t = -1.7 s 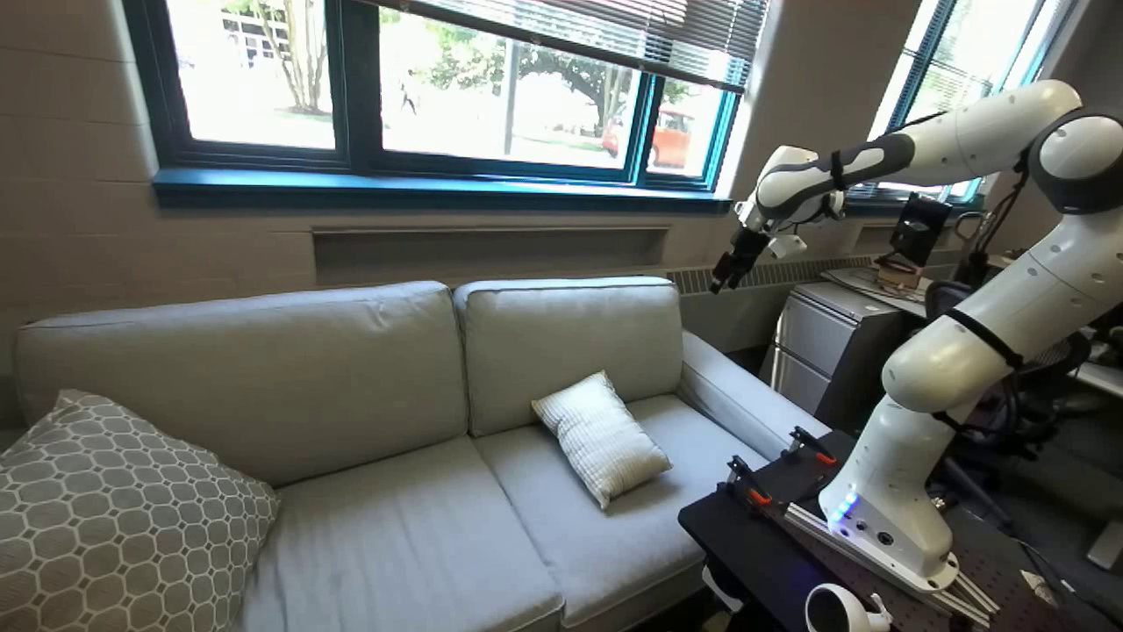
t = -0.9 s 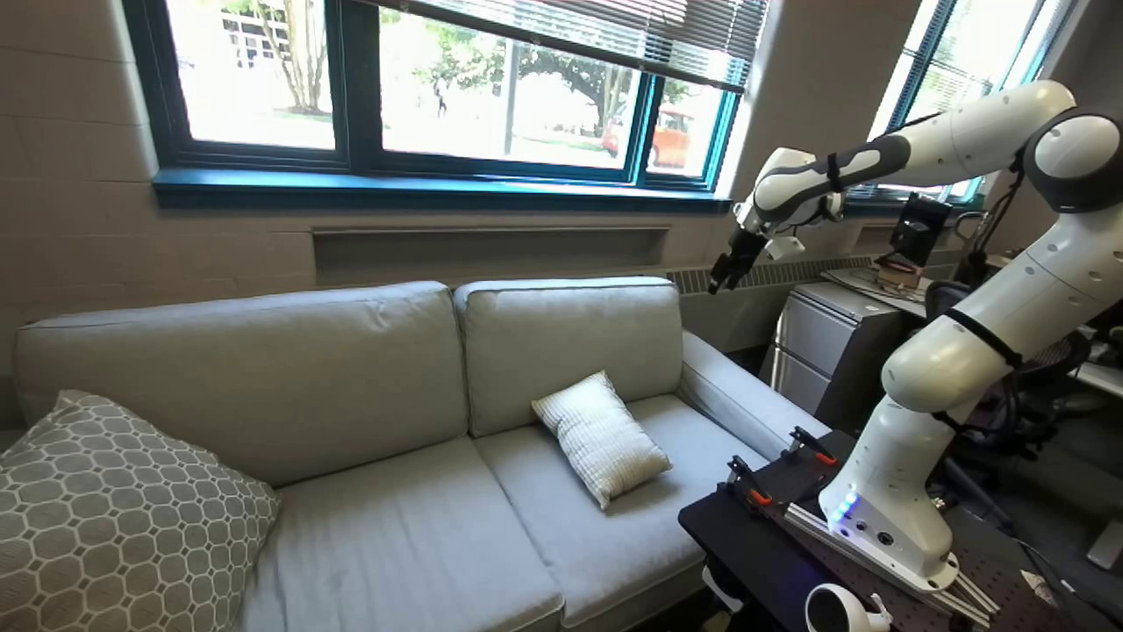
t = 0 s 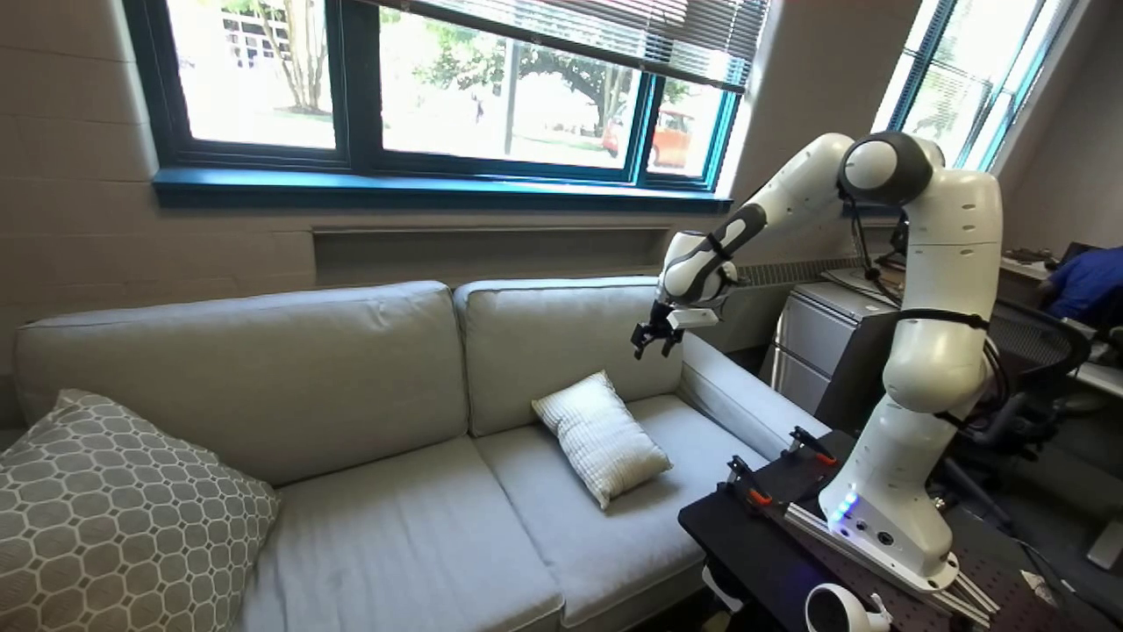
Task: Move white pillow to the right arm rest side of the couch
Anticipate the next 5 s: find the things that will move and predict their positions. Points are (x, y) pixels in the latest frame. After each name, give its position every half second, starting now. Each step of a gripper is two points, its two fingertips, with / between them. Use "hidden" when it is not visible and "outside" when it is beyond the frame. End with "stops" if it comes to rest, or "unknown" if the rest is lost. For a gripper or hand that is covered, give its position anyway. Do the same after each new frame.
white pillow: (602, 439) (602, 439) (602, 439) (602, 439) (602, 440) (601, 441) (598, 440) (597, 438) (606, 429) (636, 410) (678, 398)
gripper: (664, 353)/(639, 356) (660, 356)/(635, 359) (653, 378)/(628, 381) (639, 403)/(615, 404) (625, 421)/(602, 419) (620, 430)/(604, 428) (609, 423)/(605, 422) (603, 418)/(600, 417) (611, 401)/(607, 401) (637, 377)/(634, 377) (687, 363)/(684, 363)

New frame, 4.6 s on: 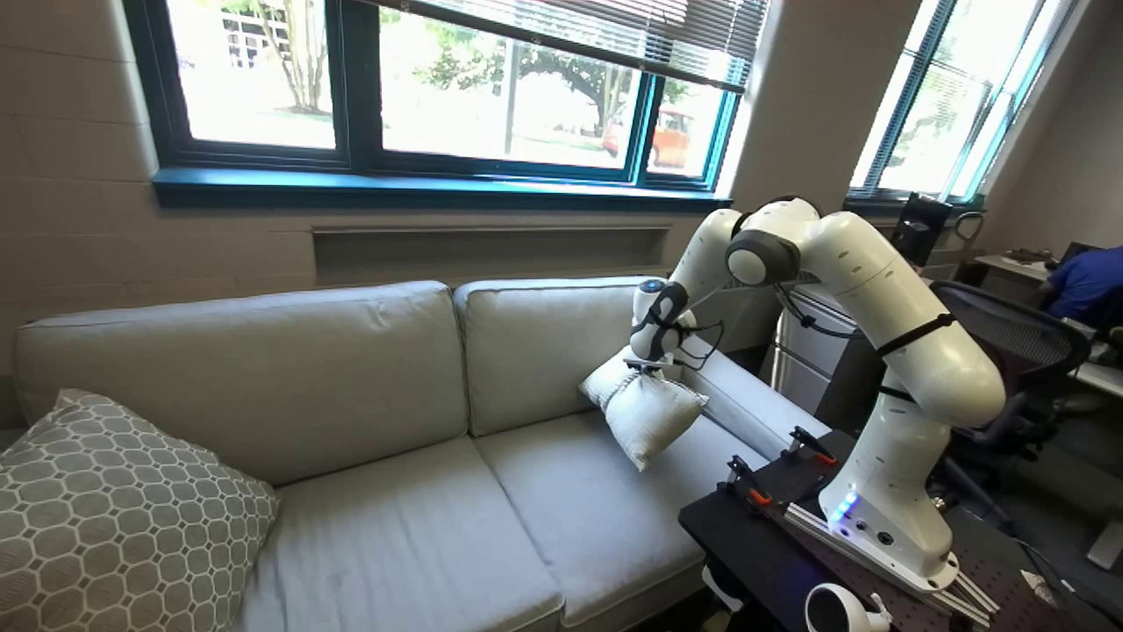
white pillow: (644, 406) (683, 397) (704, 390) (720, 386) (730, 390) (736, 400) (736, 404) (730, 402) (731, 403) (732, 404) (725, 397)
gripper: (646, 373)/(643, 373) (695, 362)/(692, 362) (711, 355)/(707, 355) (723, 354)/(720, 354) (731, 354)/(728, 355) (737, 369)/(734, 371) (737, 370)/(735, 372) (731, 367)/(728, 368) (732, 373)/(729, 374) (738, 374)/(735, 375) (723, 364)/(720, 365)

